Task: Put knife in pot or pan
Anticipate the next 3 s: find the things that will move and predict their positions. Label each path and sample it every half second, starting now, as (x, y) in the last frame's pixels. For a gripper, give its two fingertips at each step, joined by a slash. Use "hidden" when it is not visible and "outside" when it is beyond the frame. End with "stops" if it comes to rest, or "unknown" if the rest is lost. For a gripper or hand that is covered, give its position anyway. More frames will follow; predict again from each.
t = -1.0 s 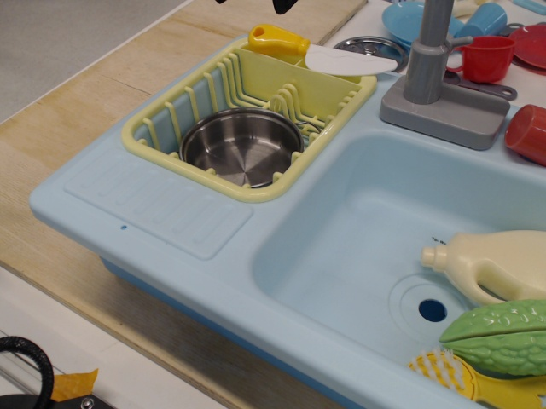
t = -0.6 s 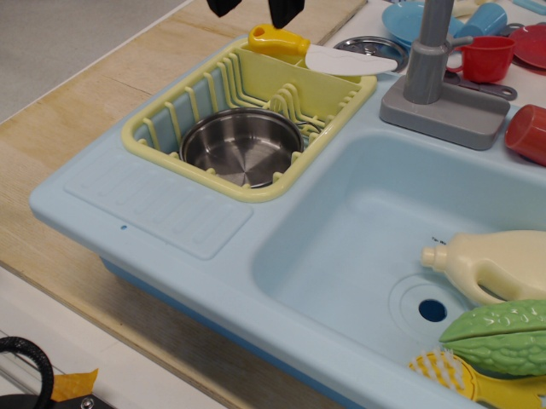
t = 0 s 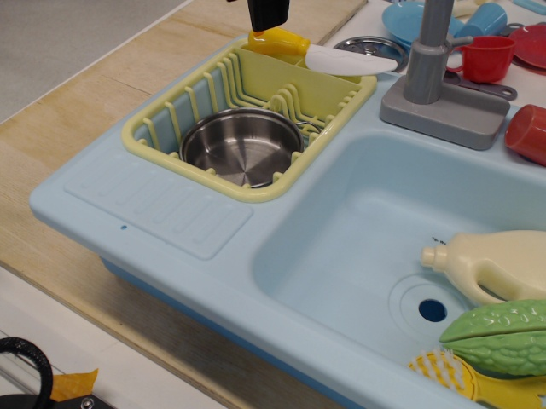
toy knife with yellow handle: (320, 53) (320, 53) (320, 53) (316, 51) (313, 49) (300, 54) (289, 59)
black robot gripper: (236, 0)/(270, 28) (268, 1)/(289, 31) (282, 10)/(299, 41) (281, 22)/(294, 48) (279, 34)/(290, 55) (269, 48)/(279, 66) (259, 56)/(270, 75)

